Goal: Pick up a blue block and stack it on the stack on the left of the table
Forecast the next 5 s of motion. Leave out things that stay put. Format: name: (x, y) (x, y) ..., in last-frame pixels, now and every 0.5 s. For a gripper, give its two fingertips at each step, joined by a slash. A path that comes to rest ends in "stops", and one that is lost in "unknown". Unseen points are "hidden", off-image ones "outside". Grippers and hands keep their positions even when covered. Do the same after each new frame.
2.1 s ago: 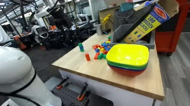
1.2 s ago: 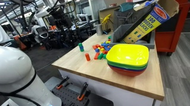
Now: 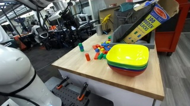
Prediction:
blue wooden cube: (97, 50) (97, 50) (97, 50) (97, 50) (97, 50) (97, 50) (97, 50) (97, 50) (97, 50) (96, 48) (93, 44)
gripper: (80, 32)/(73, 33) (83, 35)/(77, 35) (88, 35)/(82, 35) (88, 37)/(83, 36) (93, 43)/(88, 42) (97, 45)/(92, 44) (100, 47)/(94, 46) (99, 49)/(93, 48) (97, 49)/(94, 49) (96, 48)/(94, 48) (94, 44)/(91, 43)

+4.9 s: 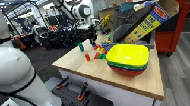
blue wooden cube: (94, 44) (88, 42) (82, 40) (79, 40) (79, 40) (78, 41) (78, 41) (79, 41) stops
gripper: (94, 44)/(92, 44) (88, 40)/(86, 40) (82, 39)/(80, 39) (79, 39)/(77, 38) (78, 39)/(76, 39) (78, 40)/(76, 39) (78, 40)/(76, 39) (79, 41)/(78, 41) stops

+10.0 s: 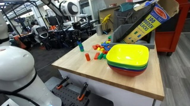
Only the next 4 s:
gripper: (79, 42)/(78, 41) (80, 42)/(78, 41) (80, 42)/(77, 41) (81, 40)/(76, 39) (83, 36)/(78, 35) (88, 34)/(83, 33) (92, 35)/(87, 33) (93, 39)/(89, 37) (95, 41)/(89, 40)

